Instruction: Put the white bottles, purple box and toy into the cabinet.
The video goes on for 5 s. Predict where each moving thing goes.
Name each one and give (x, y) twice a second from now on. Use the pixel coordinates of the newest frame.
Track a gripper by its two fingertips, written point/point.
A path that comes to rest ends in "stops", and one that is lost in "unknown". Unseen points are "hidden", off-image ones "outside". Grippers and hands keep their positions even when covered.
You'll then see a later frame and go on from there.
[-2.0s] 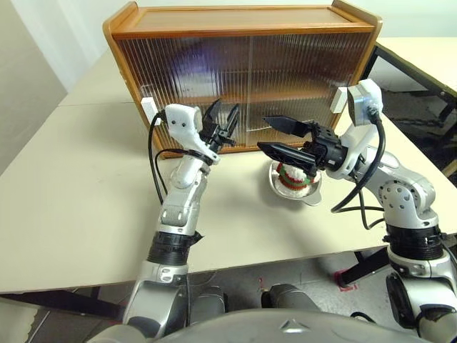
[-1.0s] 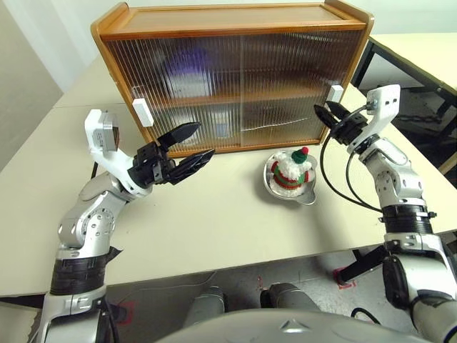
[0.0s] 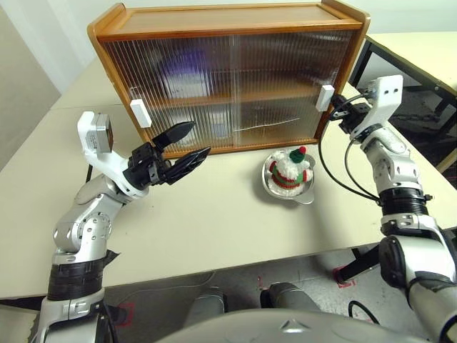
ribbed glass sliding door with white handle: (283, 87) (226, 89) (202, 90) stops
white plush toy with green hat: (291, 171) (291, 171) (291, 171) (291, 171) (291, 171) (291, 172) (293, 170) (294, 159) (294, 148) (296, 122) (293, 100)
right gripper: (332, 97)/(336, 94) (276, 95)/(278, 92) (253, 98)/(256, 95) (285, 104)/(298, 95) (300, 142)/(319, 129) (289, 175)/(305, 157) (282, 173)/(300, 155) (284, 162)/(298, 149) (286, 151)/(297, 143) (290, 126)/(298, 121) (287, 104)/(297, 99)

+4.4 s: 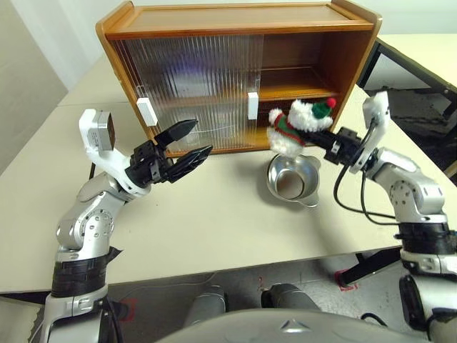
white plush toy with green hat: (297, 126) (294, 104) (290, 82) (288, 63) (287, 62) (285, 61) (290, 61) (293, 65) (293, 66) (295, 65) (298, 64)
left gripper: (198, 121)/(213, 146) (198, 121)/(213, 146) (198, 121)/(214, 146) (198, 121)/(214, 145) (200, 120)/(216, 145) (203, 120)/(219, 146) (204, 121)/(220, 146) (203, 123)/(219, 149) (204, 128)/(220, 153) (203, 129)/(218, 154) (201, 129)/(216, 154)
right gripper: (290, 131)/(298, 126) (288, 108)/(297, 103) (286, 86)/(295, 80) (283, 67)/(294, 61) (283, 58)/(303, 48) (286, 51)/(312, 39) (285, 55)/(310, 43) (293, 59)/(320, 43) (305, 124)/(321, 117) (311, 161)/(316, 157) (308, 183)/(311, 175)

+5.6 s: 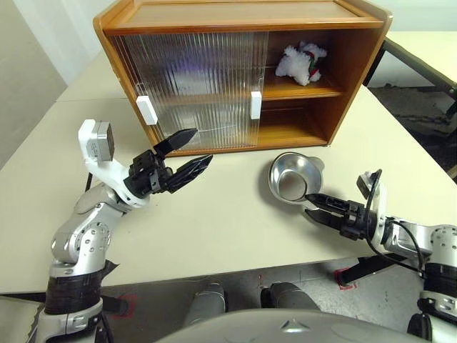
steel bowl with handles: (296, 179) (293, 176) (291, 158) (289, 129) (289, 115) stops
right gripper: (304, 209)/(305, 196) (302, 202)/(303, 197) (298, 181)/(298, 177) (292, 149)/(291, 145) (288, 130)/(287, 125) (287, 127)/(287, 123) (287, 129)/(289, 119) (286, 135)/(289, 115) (274, 138)/(273, 133) (242, 133)/(243, 129) (247, 113)/(249, 110)

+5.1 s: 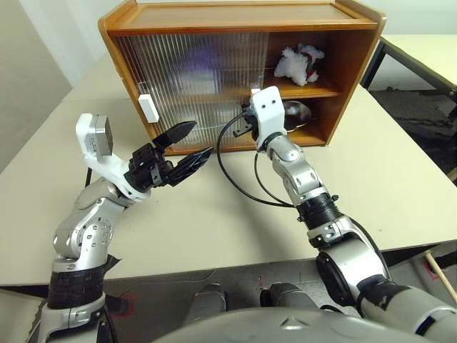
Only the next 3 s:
ribbed glass sliding door with white handle: (209, 89) (261, 88) (279, 87) (292, 87) stops
left gripper: (196, 122)/(213, 148) (200, 123)/(216, 149) (201, 123)/(217, 148) (202, 122)/(218, 148) (203, 123)/(219, 149) (191, 133)/(209, 152) (152, 171)/(179, 176)
right gripper: (248, 109)/(251, 106) (303, 105)/(306, 104) (319, 103)/(322, 102) (327, 101)/(331, 101) (322, 104)/(336, 103) (307, 134)/(332, 127) (313, 161)/(340, 153)

